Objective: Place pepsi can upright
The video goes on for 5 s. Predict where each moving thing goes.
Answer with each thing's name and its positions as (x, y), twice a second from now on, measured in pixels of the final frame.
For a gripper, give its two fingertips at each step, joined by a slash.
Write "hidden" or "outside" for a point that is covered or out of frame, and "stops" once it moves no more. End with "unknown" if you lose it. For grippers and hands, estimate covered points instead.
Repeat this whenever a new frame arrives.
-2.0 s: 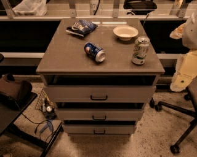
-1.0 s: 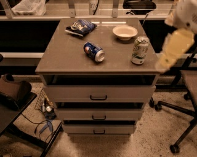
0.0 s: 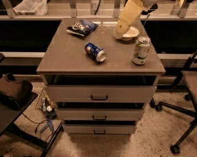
robot gripper with yellow fingers: (117, 37)/(139, 13) (113, 35)/(138, 14) (99, 32)/(131, 16) (88, 36)/(122, 23) (84, 39)/(117, 29) (83, 43)/(116, 35) (83, 47)/(115, 40) (82, 50)/(114, 42) (83, 54)/(109, 46) (85, 57)/(105, 50) (88, 58)/(100, 51)

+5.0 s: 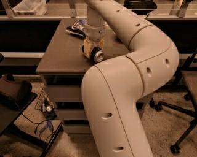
blue Pepsi can: (93, 53) (91, 52) (90, 52) (92, 46) (94, 42) (95, 38) (91, 34) (89, 32) (87, 32) (87, 35) (87, 37)
robot gripper with yellow fingers: (88, 58)/(100, 51) (86, 57)/(99, 50) (86, 57)/(98, 50) (87, 52)/(100, 44) (88, 47)/(100, 39) (87, 42)/(99, 36) (82, 38)/(95, 32) (79, 35)/(92, 30) (78, 35)/(90, 29) (78, 38)/(91, 33) (78, 40)/(91, 35)

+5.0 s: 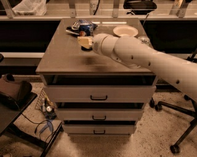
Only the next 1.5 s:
blue Pepsi can: (87, 37) (85, 38) (86, 40) (86, 42)
robot gripper with yellow fingers: (78, 40)/(91, 35) (77, 41)/(91, 36) (78, 43)/(93, 38) (79, 45)/(93, 40)

